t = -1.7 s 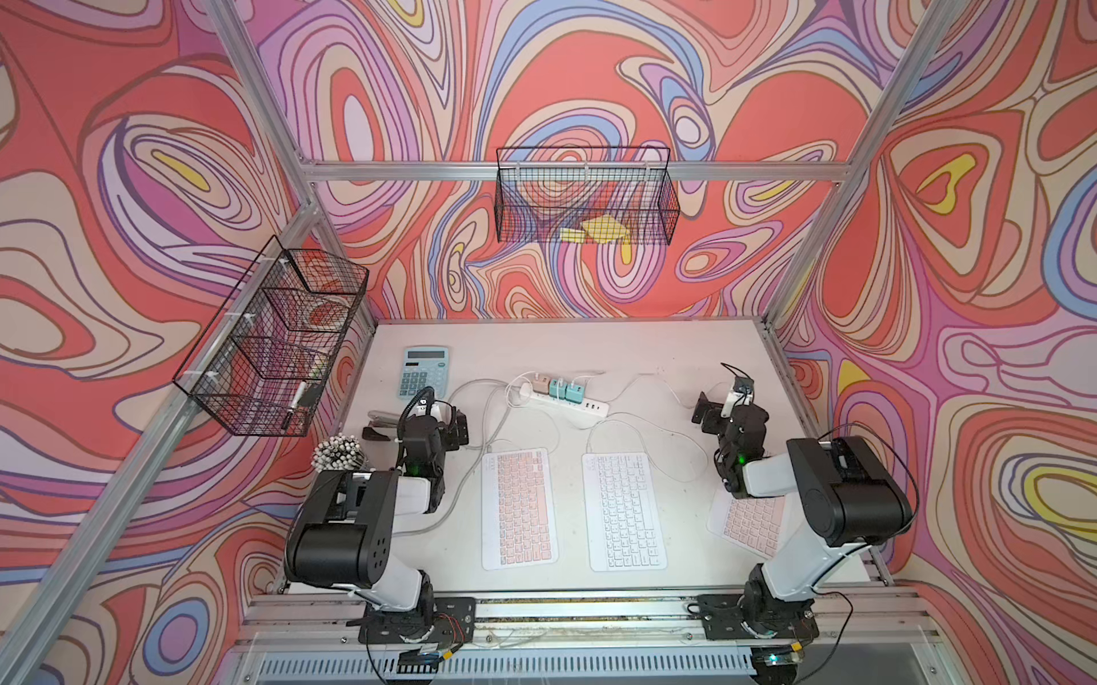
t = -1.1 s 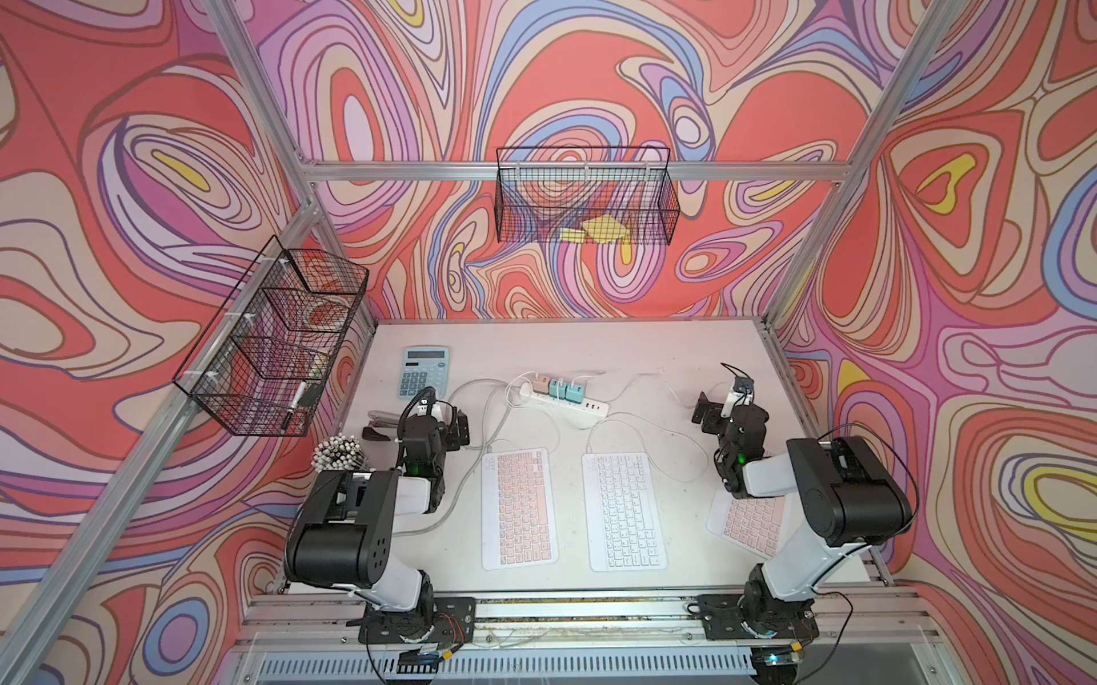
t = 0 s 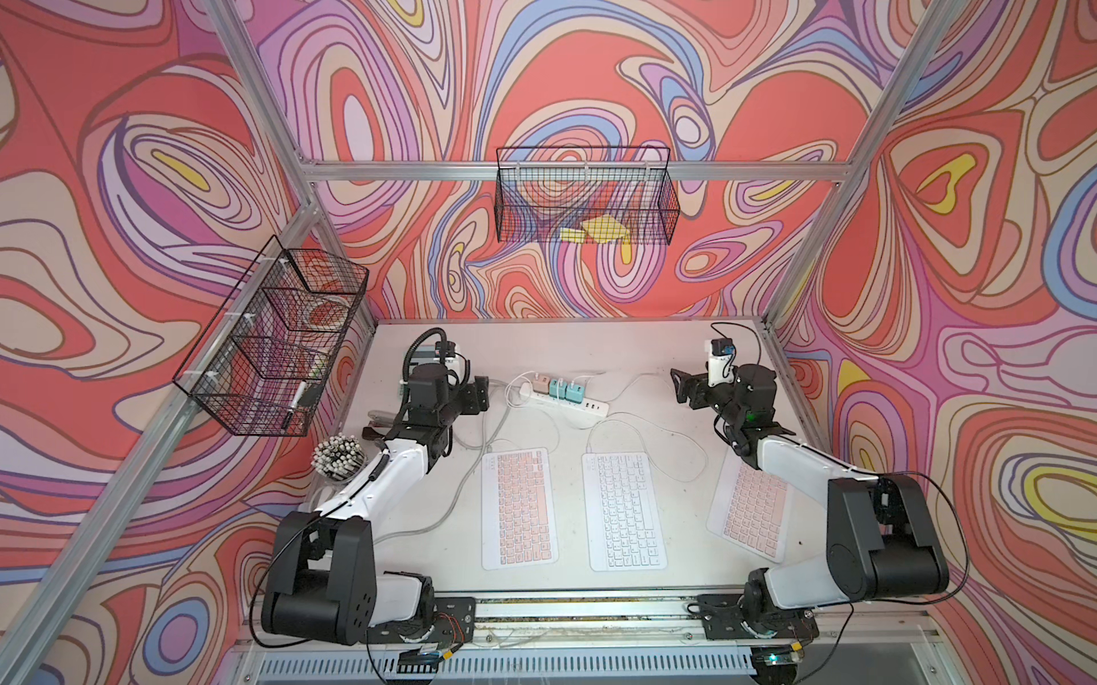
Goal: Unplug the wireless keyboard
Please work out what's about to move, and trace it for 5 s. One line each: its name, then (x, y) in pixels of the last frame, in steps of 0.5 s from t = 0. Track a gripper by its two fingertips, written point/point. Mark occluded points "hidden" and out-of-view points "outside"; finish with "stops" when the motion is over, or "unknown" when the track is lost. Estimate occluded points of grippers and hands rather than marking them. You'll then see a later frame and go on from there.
robot's left gripper: (456, 380)/(488, 379) (518, 392)/(540, 389) (578, 402)/(593, 399) (573, 406)/(588, 401) (548, 406)/(565, 401) (535, 409)/(552, 402) (543, 416)/(558, 404) (550, 412)/(563, 398) stops
robot's right gripper: (670, 372)/(702, 365) (608, 392)/(625, 379) (604, 398)/(618, 387) (603, 401)/(613, 392) (583, 401)/(593, 390) (575, 400)/(587, 387) (570, 404)/(579, 393) stops

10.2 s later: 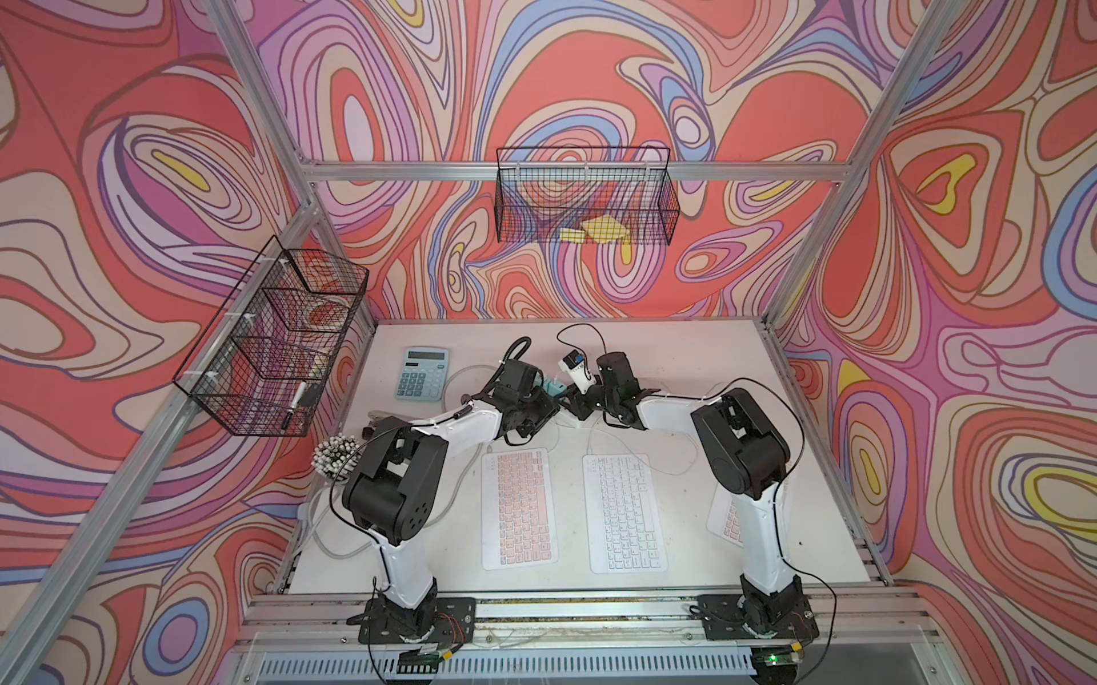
robot's left gripper: (547, 418)/(559, 406) (553, 409)/(561, 400) (563, 400)/(572, 391) (544, 415)/(557, 402) (563, 394)/(570, 386) stops

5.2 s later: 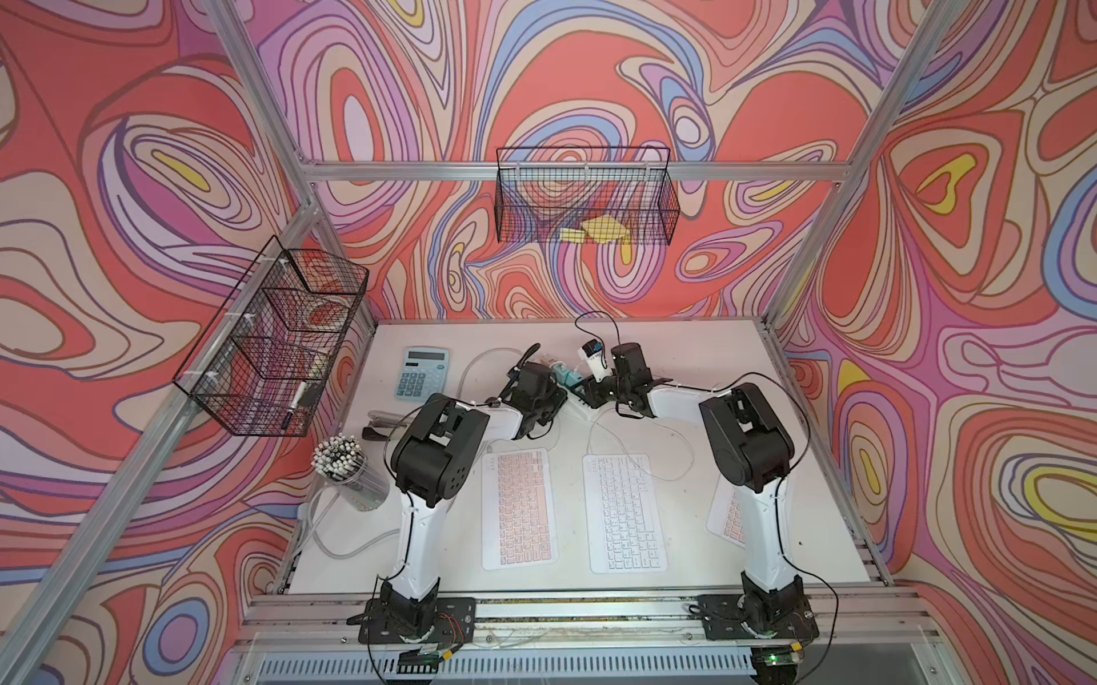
teal charger plug: (574, 382) (574, 382) (574, 382) (574, 382) (574, 382) (575, 382) (576, 382) (580, 382) (589, 380) (598, 379) (604, 377)
robot's left gripper: (563, 401)/(567, 395) (562, 401)/(566, 395) (560, 400)/(564, 394) (562, 403)/(567, 395) (566, 404)/(573, 394) (564, 405)/(571, 397) (566, 407)/(572, 399) (565, 412)/(571, 404) (571, 393)/(579, 384) (589, 370)/(598, 363) (597, 371)/(604, 367)
robot's right gripper: (570, 389)/(577, 385) (567, 392)/(574, 386) (565, 393)/(572, 386) (568, 391)/(575, 387) (568, 387)/(575, 383) (566, 390)/(573, 384) (565, 389)/(573, 382) (582, 391)/(589, 387) (597, 387)/(603, 383) stops

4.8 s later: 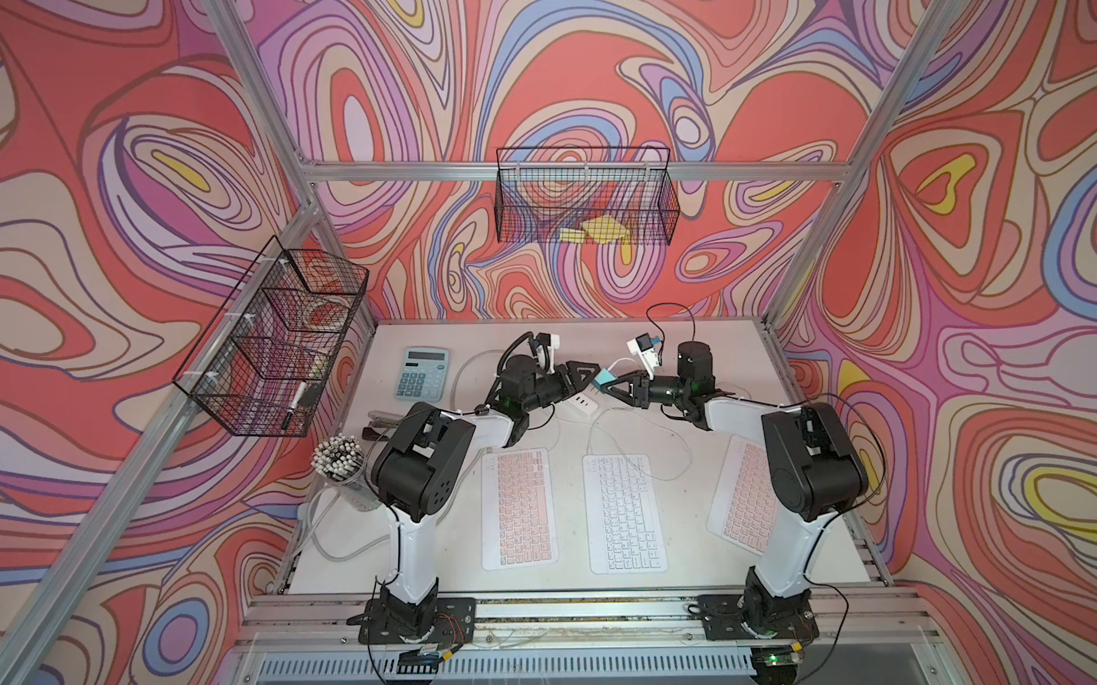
thin white charging cable: (675, 384) (677, 382) (678, 383) (679, 383) (681, 384) (682, 385) (682, 385) (682, 384) (696, 378) stops
robot's left gripper: (593, 373)/(601, 368) (600, 378)/(606, 375) (602, 380)/(605, 380) (592, 379)/(598, 378) (602, 384)/(610, 385) (608, 387)/(617, 389) (604, 389)/(614, 393) (603, 388)/(613, 391) (607, 384)/(616, 387) (613, 373)/(622, 376) (621, 368)/(630, 369)
robot's right gripper: (601, 387)/(603, 385) (600, 384)/(600, 382) (602, 389)/(601, 388) (605, 386)/(607, 384) (612, 373)/(615, 377) (612, 371)/(614, 376) (609, 375)/(610, 376) (609, 371)/(609, 373) (642, 352)/(644, 354) (649, 338)/(651, 339) (648, 360)/(650, 362)

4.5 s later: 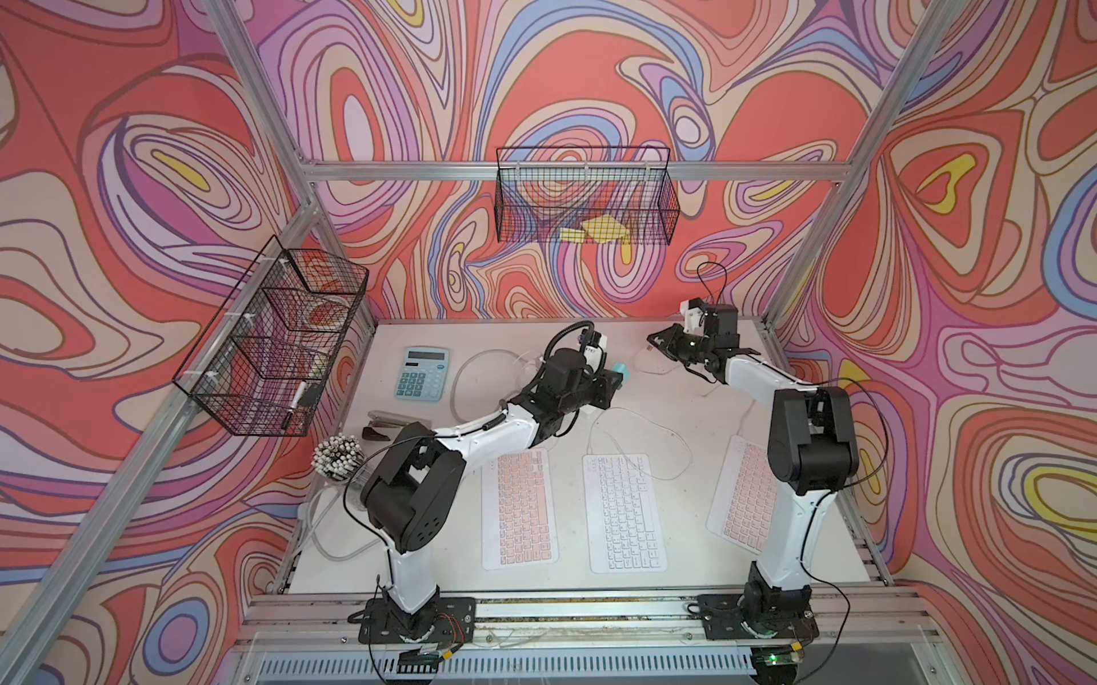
teal charger plug: (620, 368) (620, 378) (620, 388) (621, 394) (622, 396) (622, 396) (622, 396) hidden hidden hidden hidden
robot's left gripper: (613, 373)/(622, 376) (621, 368)/(630, 369) (618, 381)/(627, 380) (615, 382)/(630, 380) (610, 383)/(625, 380) (608, 382)/(623, 382) (614, 393)/(628, 396) (628, 391)/(641, 395) (633, 398)/(646, 401) stops
robot's right gripper: (649, 338)/(651, 339) (648, 360)/(650, 361) (648, 376)/(654, 379) (649, 374)/(660, 379) (654, 375)/(667, 380) (666, 370)/(679, 374) (705, 380)/(720, 386) (729, 404)/(745, 411) (736, 427)/(749, 433) stops

